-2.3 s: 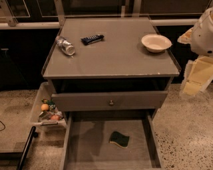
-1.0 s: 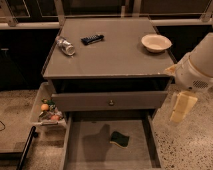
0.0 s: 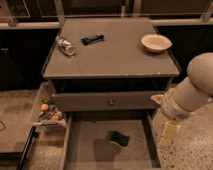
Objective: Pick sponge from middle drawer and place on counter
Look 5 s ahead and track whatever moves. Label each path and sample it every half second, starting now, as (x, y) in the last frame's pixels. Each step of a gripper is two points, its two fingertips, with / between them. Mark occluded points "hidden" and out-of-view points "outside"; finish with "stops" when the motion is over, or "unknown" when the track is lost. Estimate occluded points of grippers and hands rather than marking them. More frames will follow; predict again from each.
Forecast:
robot gripper with tan fingers: (151, 98)/(162, 148) (150, 103)/(155, 148) (148, 108)/(149, 148) (146, 110)/(147, 149) (141, 114)/(141, 152) (136, 119)/(135, 155) (130, 123)/(129, 157) (126, 125)/(124, 158) (124, 126)/(121, 158) (122, 128)/(119, 157) (120, 131)/(117, 153)

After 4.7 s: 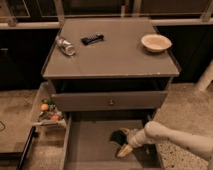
green and yellow sponge: (119, 140) (119, 141) (118, 141) (119, 139) (120, 139) (122, 136) (126, 132) (129, 124) (125, 127) (118, 127) (115, 118)
robot gripper with tan fingers: (121, 129)/(118, 156) (119, 132)/(117, 151) (118, 133)/(116, 149) (119, 132)/(117, 146) (119, 132)/(118, 146) (120, 128)/(121, 143) (123, 124)/(124, 139) (126, 116)/(127, 132) (121, 118)/(123, 134) (114, 117)/(117, 134) (110, 107)/(115, 126)

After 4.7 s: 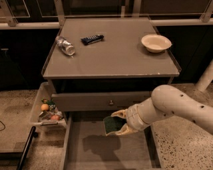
green and yellow sponge: (115, 125) (115, 114) (116, 102) (119, 89) (122, 76) (124, 60) (122, 53) (120, 50) (120, 51) (121, 51) (121, 52)
robot gripper with tan fingers: (111, 115)/(115, 133) (109, 103)/(115, 123) (111, 90)/(117, 111) (114, 77)/(119, 98) (117, 63)/(122, 86) (119, 49)/(122, 70) (119, 43)/(120, 62) (118, 41)/(118, 58) (118, 42)/(118, 58) (120, 43)/(119, 58) (120, 44)/(119, 58)

